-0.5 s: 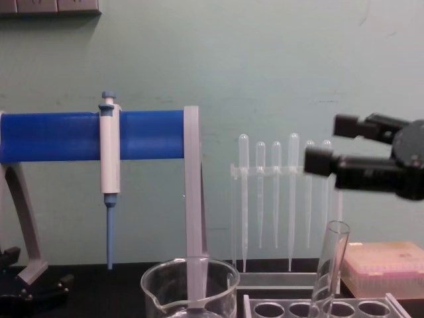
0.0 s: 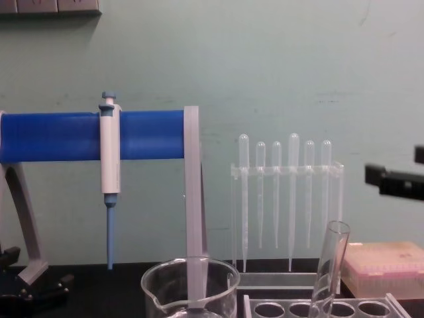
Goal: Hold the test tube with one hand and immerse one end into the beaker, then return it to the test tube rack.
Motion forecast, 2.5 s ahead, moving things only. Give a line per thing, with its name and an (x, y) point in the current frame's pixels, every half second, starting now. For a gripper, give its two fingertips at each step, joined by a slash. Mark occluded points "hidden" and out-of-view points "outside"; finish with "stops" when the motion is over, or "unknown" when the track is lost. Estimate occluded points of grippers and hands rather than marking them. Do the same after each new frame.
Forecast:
robot's right gripper: (369, 174)/(416, 153) (394, 222)/outside (390, 229)/outside stops

